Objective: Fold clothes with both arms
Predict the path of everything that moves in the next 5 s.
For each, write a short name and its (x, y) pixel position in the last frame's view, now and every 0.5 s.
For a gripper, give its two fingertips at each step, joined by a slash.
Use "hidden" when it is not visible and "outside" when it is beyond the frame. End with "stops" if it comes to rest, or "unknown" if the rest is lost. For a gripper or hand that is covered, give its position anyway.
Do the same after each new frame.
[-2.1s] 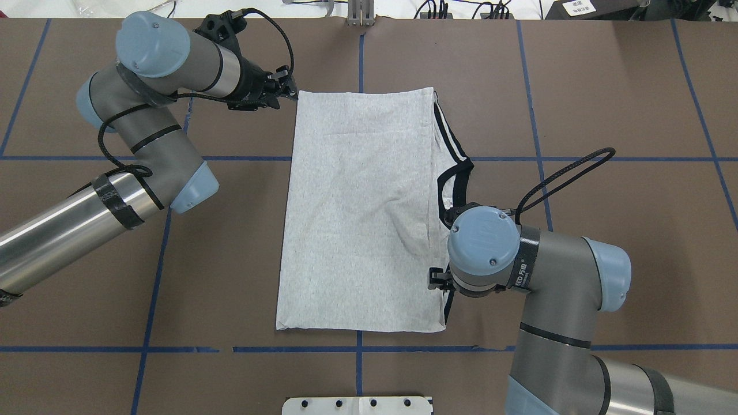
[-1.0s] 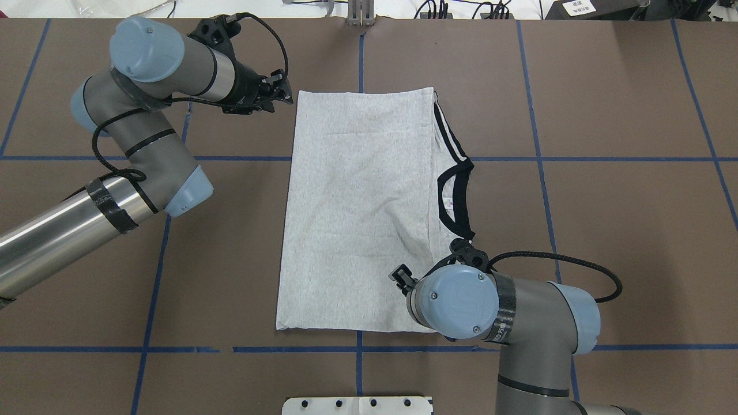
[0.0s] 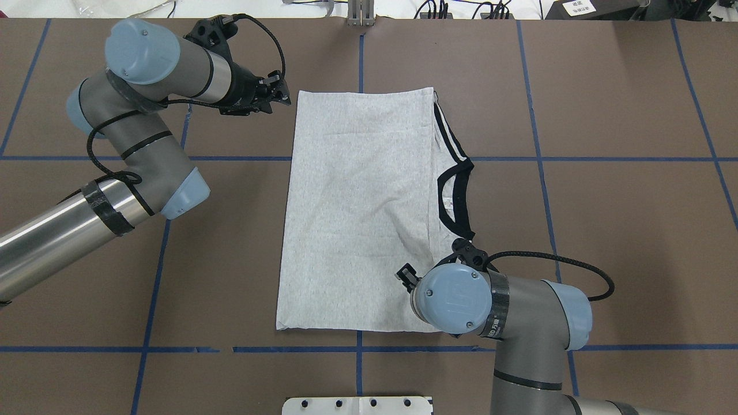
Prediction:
robot's left gripper: (272, 109)/(289, 101) (270, 110)/(287, 102) (268, 111)/(286, 103) (268, 111)/(285, 103) (267, 111)/(284, 104) (266, 112)/(284, 104) (270, 151)/(287, 140) (265, 255)/(282, 240) (270, 316)/(286, 301) (277, 343)/(292, 329) (283, 344)/(295, 334)
robot's right gripper: (410, 286)/(440, 317) (414, 287)/(441, 316) (410, 292)/(440, 323) (410, 298)/(440, 329) (419, 305)/(431, 318) (418, 308)/(421, 312) (414, 305)/(418, 309) (420, 306)/(424, 310) stops

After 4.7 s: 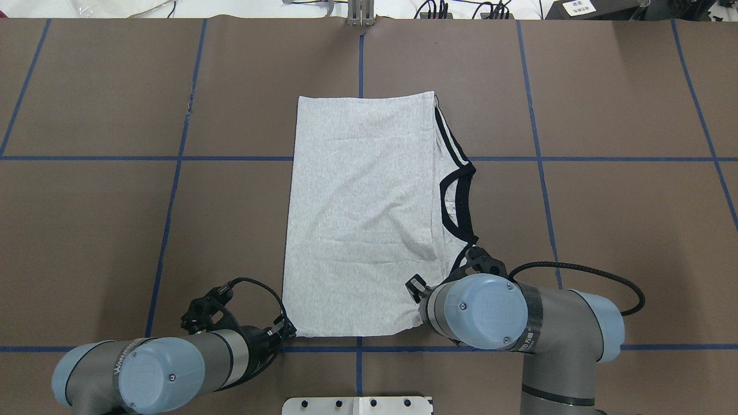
grey shirt with black stripes: (371, 218) (371, 218) (372, 218) (371, 237) (363, 254) (363, 235) (364, 217) (364, 212) (363, 207) (362, 204) (361, 201)
robot's left gripper: (278, 346)/(294, 332) (287, 338)/(290, 335) (290, 325)/(290, 325) (297, 360)/(297, 360) (297, 368)/(298, 368) (294, 267)/(294, 267) (295, 209)/(295, 209) (287, 189)/(288, 189) (285, 179)/(285, 178) (278, 150)/(279, 150) (246, 116)/(261, 107)
robot's right gripper: (424, 308)/(428, 312) (424, 308)/(427, 312) (424, 307)/(427, 311) (430, 316)/(434, 320) (430, 319)/(433, 324) (426, 257)/(429, 262) (416, 207)/(419, 212) (407, 182)/(409, 186) (396, 164)/(398, 168) (388, 143)/(397, 155) (419, 86)/(451, 112)

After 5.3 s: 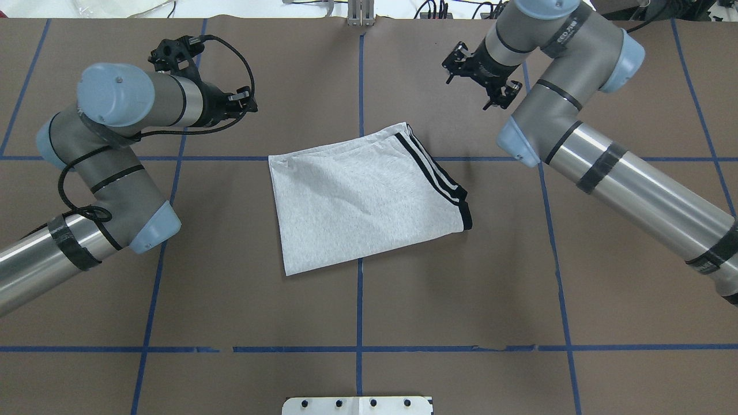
robot's left gripper: (236, 114)/(252, 109) (147, 112)/(163, 115) outside/(8, 80) outside outside outside outside outside outside outside outside
robot's right gripper: (456, 84)/(490, 107) (565, 86)/(603, 101) (705, 103)/outside outside outside outside outside outside outside stops

